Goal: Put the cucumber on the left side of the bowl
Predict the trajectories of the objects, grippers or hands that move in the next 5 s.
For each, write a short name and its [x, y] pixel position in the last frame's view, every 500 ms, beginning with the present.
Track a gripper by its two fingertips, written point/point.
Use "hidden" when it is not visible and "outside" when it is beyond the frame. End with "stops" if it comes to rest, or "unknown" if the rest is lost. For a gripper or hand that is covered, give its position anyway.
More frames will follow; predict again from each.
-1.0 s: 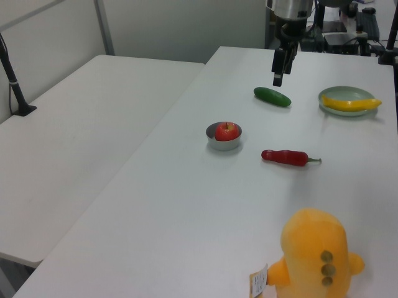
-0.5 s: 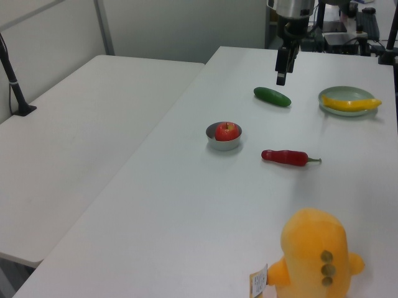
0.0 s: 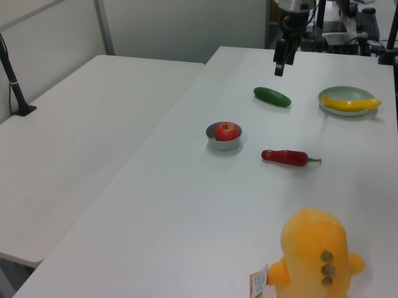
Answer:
green cucumber: [272, 97] [272, 97] [272, 97] [272, 97] [272, 97] [272, 97] [272, 97] [269, 97] [267, 94] [271, 78] [260, 71]
gripper: [289, 66]/[280, 76] [289, 66]/[275, 75] [296, 61]/[281, 69] [296, 63]/[280, 71] [294, 74]/[278, 83] [288, 82]/[271, 89] [280, 91]/[263, 99] [273, 99]/[264, 103] [272, 96]/[263, 100] [273, 81]/[265, 85] [262, 73]/[255, 77]

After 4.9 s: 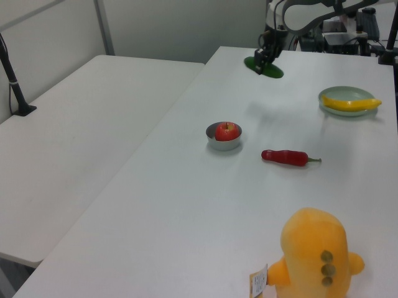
green cucumber: [264, 68] [239, 87] [224, 107] [222, 134] [222, 146] [234, 155] [232, 159] [233, 155] [233, 156] stops
gripper: [268, 70]/[260, 74] [242, 90]/[235, 95] [227, 111]/[221, 117] [223, 143]/[218, 150] [225, 147]/[221, 155] [228, 141]/[219, 156] [242, 113]/[232, 128] [267, 78]/[256, 92] [284, 69]/[272, 81] [285, 75]/[273, 86] [285, 78]/[272, 88]

